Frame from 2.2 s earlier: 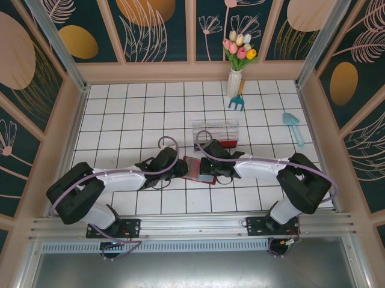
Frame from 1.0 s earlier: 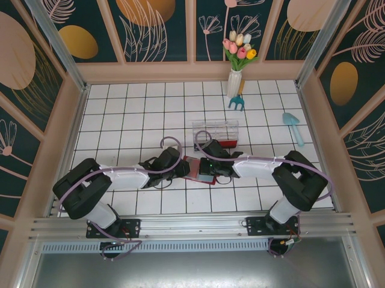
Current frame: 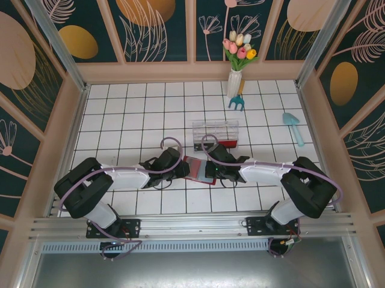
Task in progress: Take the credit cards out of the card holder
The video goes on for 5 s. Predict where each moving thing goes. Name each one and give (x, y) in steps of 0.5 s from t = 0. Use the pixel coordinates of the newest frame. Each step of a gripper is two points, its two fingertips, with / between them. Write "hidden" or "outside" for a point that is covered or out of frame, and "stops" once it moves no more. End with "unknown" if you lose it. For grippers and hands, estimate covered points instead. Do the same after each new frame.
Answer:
red credit card: (192, 168) (195, 167) (198, 166) stops
robot's left gripper: (184, 169)/(188, 168) (189, 166)/(192, 165) (194, 166)/(198, 165) stops
robot's right gripper: (209, 170)/(210, 170) (208, 170)/(209, 170) (208, 169)/(209, 170) (208, 169)/(210, 169) (208, 169)/(210, 169) (207, 169)/(211, 169) (208, 163)/(215, 164) (204, 160)/(212, 162) (202, 156)/(209, 158) (201, 157)/(208, 159) (205, 161)/(212, 163)

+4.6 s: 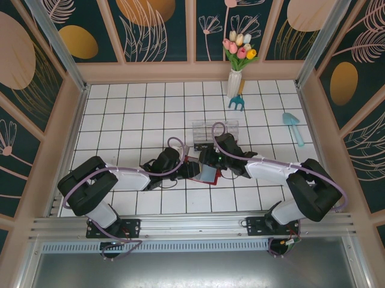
red credit card: (201, 166) (200, 166) (202, 166) (203, 166) (202, 167) (204, 169) (206, 171) stops
robot's left gripper: (197, 169)/(201, 169) (196, 168)/(200, 168) (200, 167)/(202, 167) (199, 168)/(202, 168) (199, 169)/(201, 168) (197, 169)/(200, 169) (190, 163)/(193, 162) (197, 171)/(200, 171) stops
robot's right gripper: (201, 157)/(208, 160) (206, 161)/(213, 163) (206, 161)/(213, 164) (206, 161)/(213, 164) (206, 161)/(214, 163) (207, 158)/(215, 161) (210, 162)/(214, 163) (213, 167)/(215, 168) stops

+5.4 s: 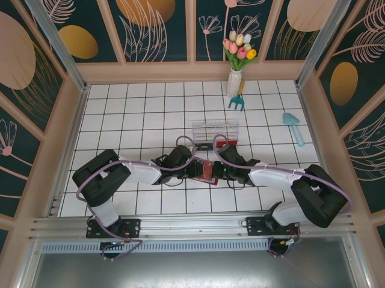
red credit card: (207, 170) (206, 170) (205, 170) (204, 171) (204, 171) (204, 171) (202, 170) (199, 168) (201, 169) (201, 169) (195, 164)
robot's left gripper: (200, 170)/(203, 170) (201, 170)/(202, 170) (200, 168)/(200, 168) (197, 169)/(198, 169) (199, 170)/(199, 170) (199, 170)/(199, 170) (195, 169)/(196, 169) (194, 167)/(195, 167) (196, 168)/(196, 168) (198, 170)/(198, 170) (192, 163)/(192, 163)

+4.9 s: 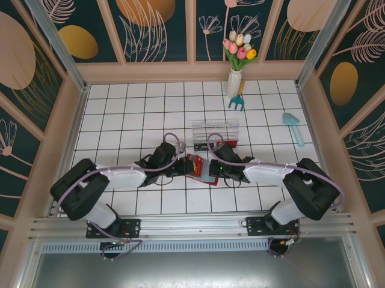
red credit card: (197, 166) (190, 156) (194, 153) (196, 154) (208, 148) (224, 145) (227, 143) hidden hidden hidden hidden
robot's left gripper: (194, 166)/(195, 166) (186, 158)/(186, 158) (188, 155)/(189, 155) (190, 157)/(190, 157) (181, 153)/(191, 152) (165, 148)/(179, 145) (156, 147)/(172, 144) stops
robot's right gripper: (212, 169)/(213, 169) (211, 159)/(215, 160) (203, 153)/(207, 153) (200, 154)/(201, 154) (212, 148)/(212, 148) (236, 146)/(236, 146) (233, 145)/(233, 145) (235, 144)/(235, 145) (234, 144)/(234, 144) (230, 144)/(230, 144) (229, 142)/(229, 145)

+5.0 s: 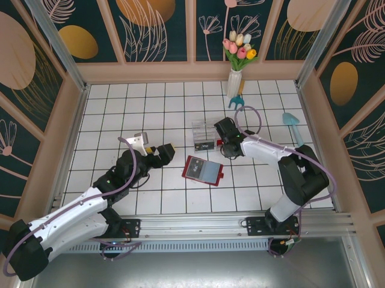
red card holder: (203, 171) (203, 171) (203, 171) (203, 171) (203, 171) (203, 171) (203, 171) (203, 171) (204, 171) (210, 173) (212, 174)
black credit card: (195, 168) (195, 168) (195, 168) (195, 168) (195, 168) (196, 168) (196, 167) (196, 167) (197, 168) (204, 169) (206, 170)
robot's left gripper: (155, 148)/(172, 145) (155, 148)/(172, 145) (159, 153)/(176, 150) (179, 161)/(182, 161) (186, 166)/(187, 166) (187, 167)/(188, 167) (188, 166)/(188, 166) (188, 166)/(188, 166) (188, 166)/(188, 166) (187, 167)/(188, 167) (195, 166)/(197, 166)
robot's right gripper: (229, 142)/(229, 145) (227, 136)/(228, 139) (224, 132)/(226, 136) (216, 156)/(219, 159) (200, 165)/(202, 166) (200, 166)/(203, 168) (200, 165)/(204, 167) (201, 167)/(203, 168) (204, 168)/(204, 168) (215, 170)/(215, 170) (213, 170)/(213, 170)

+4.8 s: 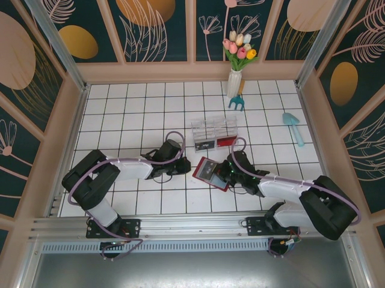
red card holder: (213, 174) (211, 173) (211, 173) (211, 172) (211, 172) (210, 172) (204, 173) (199, 173) stops
black credit card: (208, 170) (205, 169) (205, 169) (206, 168) (206, 168) (205, 168) (198, 171) (192, 173) (192, 173) (193, 173) (196, 173)
robot's left gripper: (188, 167)/(190, 167) (199, 167)/(201, 167) (201, 165)/(201, 165) (201, 165)/(201, 165) (201, 165)/(202, 165) (201, 165)/(202, 165) (192, 169)/(193, 169) (186, 170)/(187, 170) stops
robot's right gripper: (215, 170)/(215, 170) (212, 170)/(212, 170) (213, 171)/(213, 171) (216, 173)/(216, 173) (213, 172)/(214, 173) (210, 171)/(213, 173) (211, 164)/(215, 168) (198, 167)/(202, 168) (197, 170)/(200, 171) stops

